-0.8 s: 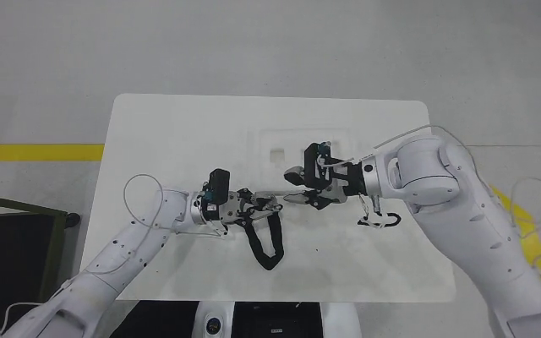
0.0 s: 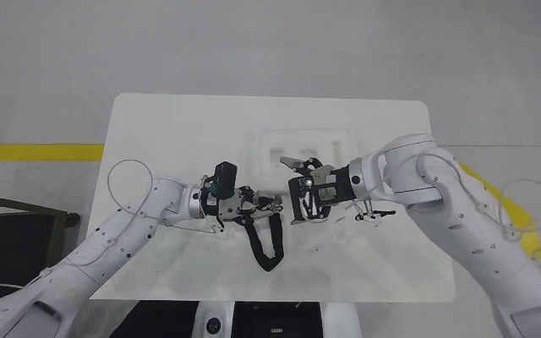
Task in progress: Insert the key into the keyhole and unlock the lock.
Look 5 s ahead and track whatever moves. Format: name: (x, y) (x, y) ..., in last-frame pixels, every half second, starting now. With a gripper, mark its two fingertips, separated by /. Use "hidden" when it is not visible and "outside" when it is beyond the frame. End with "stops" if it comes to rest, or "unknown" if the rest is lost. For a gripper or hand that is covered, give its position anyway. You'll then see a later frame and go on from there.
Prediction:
robot's right gripper: (294, 228)/(282, 163) (289, 225)/(272, 178) (288, 213)/(278, 191) (280, 214)/(275, 203) (277, 212)/(276, 211) (275, 214)/(274, 213) (271, 215)/(271, 214) (270, 209)/(270, 208) (268, 205)/(269, 204) (267, 204)/(268, 203) (264, 221)/(272, 178)

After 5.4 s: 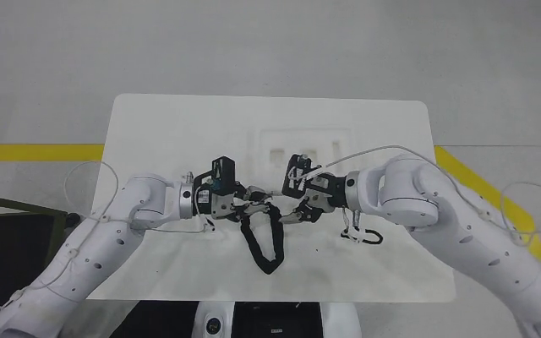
black sleeved chain lock: (263, 235) (263, 234) (262, 232) (260, 228) (257, 223) (254, 220) stops
silver key with ring: (271, 194) (267, 194) (260, 190) (247, 183) (232, 174) (224, 169) (232, 167) stops
robot's left gripper: (267, 198)/(268, 206) (265, 195)/(266, 203) (261, 192)/(261, 200) (250, 185)/(251, 193) (224, 177)/(227, 183) (220, 174)/(222, 179) (211, 157)/(228, 188) (159, 121)/(193, 163) (136, 107)/(175, 150) stops
robot's right gripper: (280, 226)/(293, 167) (269, 238)/(274, 185) (261, 204)/(261, 203) (272, 196)/(272, 195) (283, 191)/(289, 181) (285, 206)/(307, 157) (297, 210)/(319, 159) (327, 185)/(358, 138) (365, 164)/(413, 126) stops

